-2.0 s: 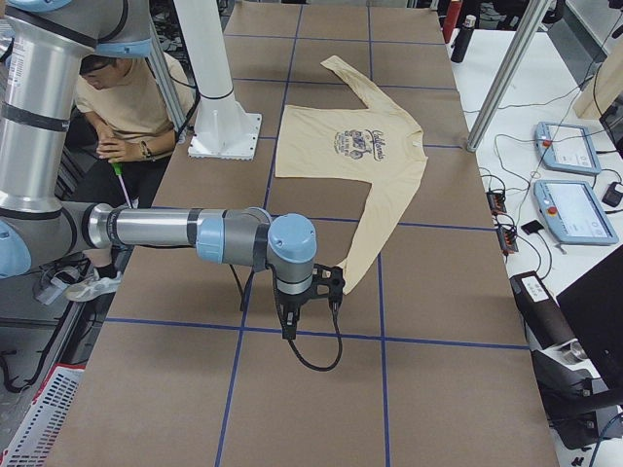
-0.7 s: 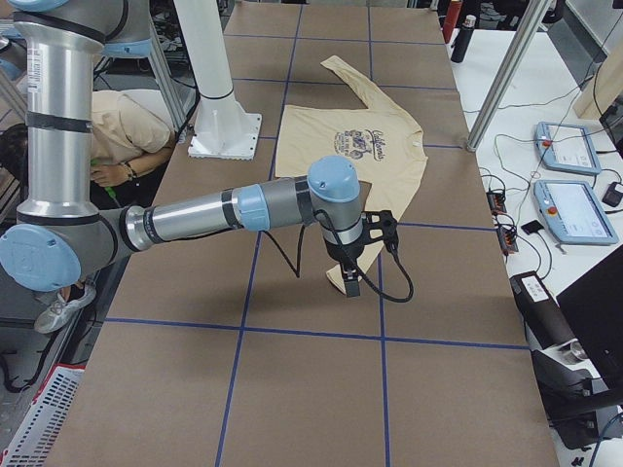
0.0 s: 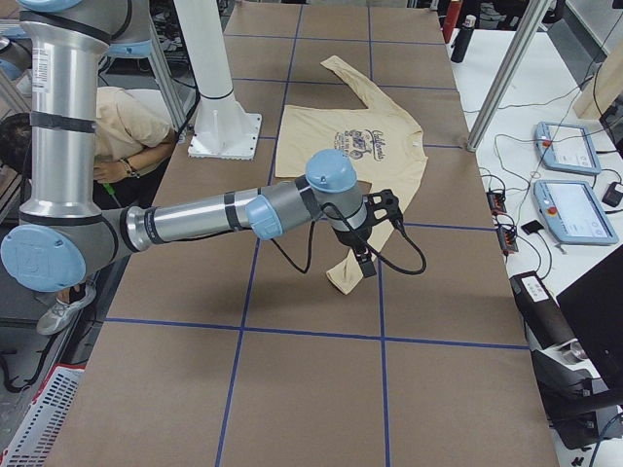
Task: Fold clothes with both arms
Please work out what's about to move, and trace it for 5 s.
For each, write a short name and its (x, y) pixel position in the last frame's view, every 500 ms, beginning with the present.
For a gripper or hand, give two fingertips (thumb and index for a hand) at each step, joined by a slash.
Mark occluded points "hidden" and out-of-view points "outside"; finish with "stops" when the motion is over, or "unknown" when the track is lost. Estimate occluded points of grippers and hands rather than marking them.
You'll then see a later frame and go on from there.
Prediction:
metal rod with green handle: (121, 210) hidden hidden hidden hidden hidden hidden hidden hidden (83, 243) (88, 244)
human hand on the left: outside outside outside outside outside outside outside outside (57, 189)/(51, 202) (68, 214)/(66, 223) (73, 219)/(71, 228)
human hand on the right: (97, 164)/(91, 173) outside outside outside outside outside outside outside (61, 191)/(56, 204) (56, 195)/(52, 209) (55, 200)/(50, 211)
robot's right gripper: (360, 243)/(370, 273) (351, 233)/(357, 261) (351, 242)/(354, 269) (349, 260)/(351, 282) (348, 270)/(349, 287) (347, 276)/(348, 292) (350, 279)/(351, 293) (350, 287)/(350, 287) (356, 264)/(356, 264) (382, 201)/(382, 201) (399, 135)/(399, 135)

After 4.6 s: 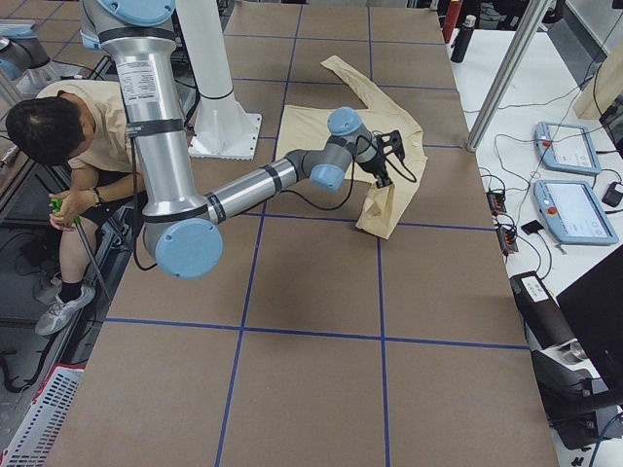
metal rod with green handle: (83, 243) (89, 244) (96, 245) (97, 243) (98, 241) (99, 241) (99, 240) (99, 240) hidden hidden hidden
human hand on the left: (71, 220)/(70, 229) (73, 219)/(71, 228) (74, 218)/(71, 226) (66, 209)/(56, 215) (59, 202)/(43, 207) (54, 201)/(36, 205) (50, 200)/(32, 203) (50, 199)/(32, 202) (51, 197)/(35, 200) stops
robot's left gripper: outside outside outside outside outside outside outside (361, 10)/(352, 18) (351, 32)/(345, 40) (345, 46)/(340, 54) (340, 54)/(336, 62)
robot's right gripper: (388, 184)/(388, 185) (400, 125)/(400, 125) (398, 97)/(398, 97) (390, 84)/(389, 85) (388, 75)/(387, 78) (388, 61)/(384, 74) (394, 80)/(392, 92) (395, 124)/(399, 141) (381, 183)/(393, 205) (367, 220)/(379, 246) (365, 224)/(377, 251)

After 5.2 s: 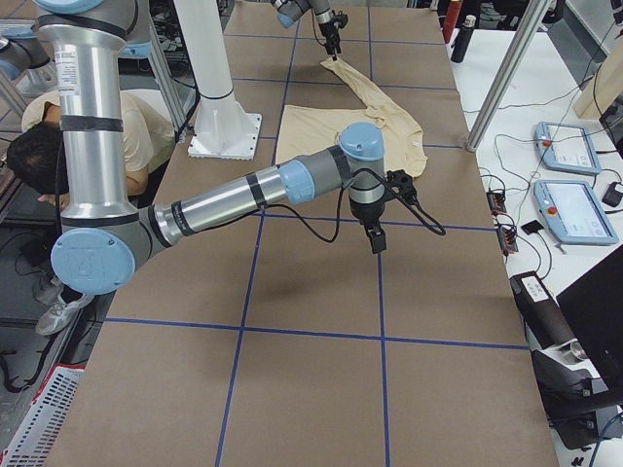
human hand on the left: (54, 197)/(38, 199) (54, 197)/(38, 199) (54, 197)/(38, 199) (53, 197)/(37, 200) (53, 197)/(35, 201) (53, 197)/(35, 201) (53, 197)/(35, 200) (53, 197)/(36, 200) (53, 197)/(36, 200) (62, 203)/(51, 208) (73, 210)/(69, 217)
robot's left gripper: (339, 56)/(335, 63) (338, 57)/(334, 64) (337, 58)/(334, 64) (336, 60)/(335, 63) (333, 61)/(333, 61) (337, 62)/(337, 62) (354, 69)/(354, 69) (377, 85)/(377, 86) (397, 112)/(397, 112) (391, 132)/(393, 135) (384, 133)/(390, 143)

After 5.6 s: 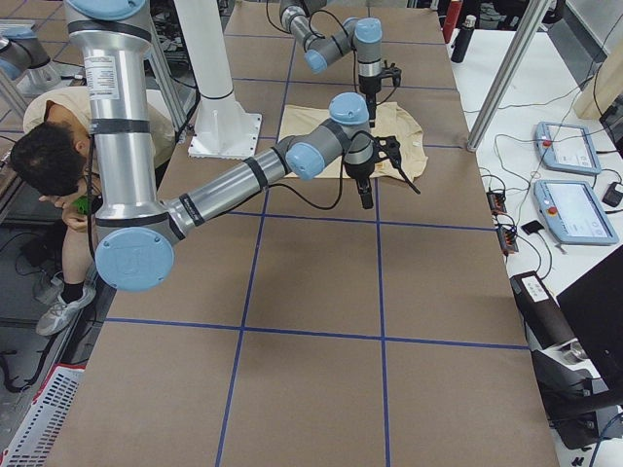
human hand on the left: (86, 217)/(89, 227) (89, 217)/(94, 227) (92, 218)/(98, 227) (92, 217)/(98, 226) (92, 217)/(99, 226) (94, 217)/(100, 226) (96, 218)/(102, 227) (100, 223)/(105, 232) (104, 228)/(108, 238) (107, 232)/(109, 241) (109, 233)/(110, 242)
human hand on the right: (56, 196)/(40, 199) (56, 196)/(39, 199) (56, 196)/(38, 199) (56, 195)/(37, 199) (57, 194)/(39, 199) (62, 194)/(48, 200) (67, 193)/(57, 201) stops
robot's left gripper: (370, 115)/(370, 126) (345, 79)/(340, 88) (321, 79)/(316, 89) (303, 91)/(300, 101) (293, 98)/(290, 106) (289, 102)/(287, 109) (288, 104)/(286, 111) stops
robot's right gripper: (362, 181)/(367, 205) (332, 150)/(333, 172) (305, 149)/(302, 168) (299, 151)/(296, 169) (299, 151)/(296, 170) (298, 151)/(296, 170) (298, 152)/(296, 170) (299, 152)/(296, 171) (299, 153)/(296, 171) (295, 155)/(293, 173) (290, 159)/(286, 176)

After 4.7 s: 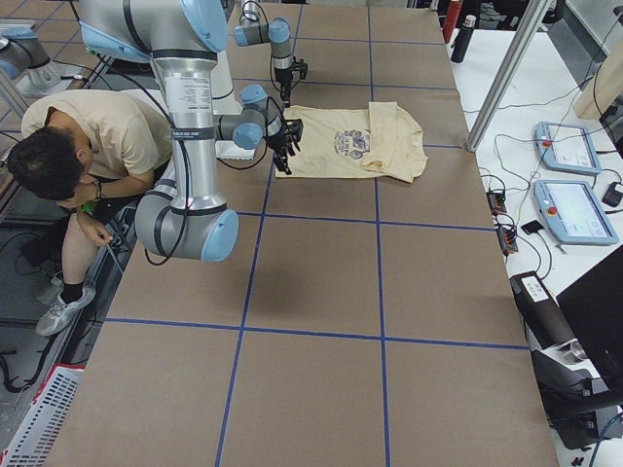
pale yellow long-sleeved shirt: (350, 142) (350, 142) (350, 142) (350, 142) (350, 142) (350, 142) (350, 142) (350, 141) (350, 137) (322, 131) (311, 131)
robot's left gripper: (288, 109)/(288, 109) (287, 109)/(287, 109) (287, 109)/(287, 109) (287, 109)/(287, 109) (287, 109)/(287, 109) (287, 109)/(287, 109) (287, 109)/(287, 109) (287, 109)/(287, 109) (285, 97)/(285, 97) (269, 58)/(269, 58) (269, 53)/(269, 53)
robot's right gripper: (294, 157)/(290, 174) (288, 160)/(284, 176) (285, 166)/(283, 177) (284, 168)/(281, 178) (282, 169)/(280, 178) (281, 171)/(280, 178) (281, 173)/(279, 180) (281, 175)/(281, 175) (282, 155)/(282, 155) (252, 119)/(252, 119) (254, 116)/(254, 116)

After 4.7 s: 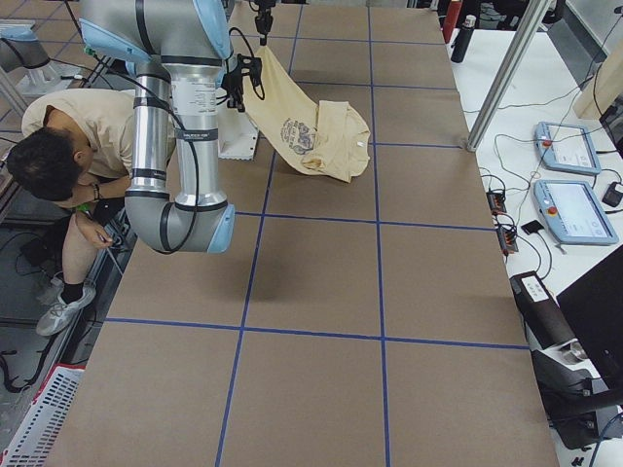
pale yellow long-sleeved shirt: (307, 128) (315, 133) (324, 137) (329, 140) stops
human hand on the left: (107, 233)/(110, 242) (107, 234)/(109, 243) (106, 234)/(109, 243) (107, 234)/(111, 243) (98, 227)/(103, 235) (90, 219)/(95, 227) (82, 211)/(87, 220) stops
robot's left gripper: (264, 48)/(264, 48) (285, 70)/(285, 70) (315, 73)/(315, 73) (334, 69)/(334, 69) (348, 89)/(348, 89) (355, 97)/(355, 99) (355, 82)/(353, 91) (337, 80)/(333, 90) (313, 95)/(310, 105) (308, 103)/(306, 109) (305, 105)/(303, 111)
robot's right gripper: (243, 112)/(243, 112) (280, 125)/(280, 126) (322, 135)/(322, 135) (343, 140)/(343, 140) (354, 154)/(354, 154) (359, 161)/(358, 164) (360, 151)/(359, 166) (359, 155)/(359, 173) (356, 162)/(357, 180) stops

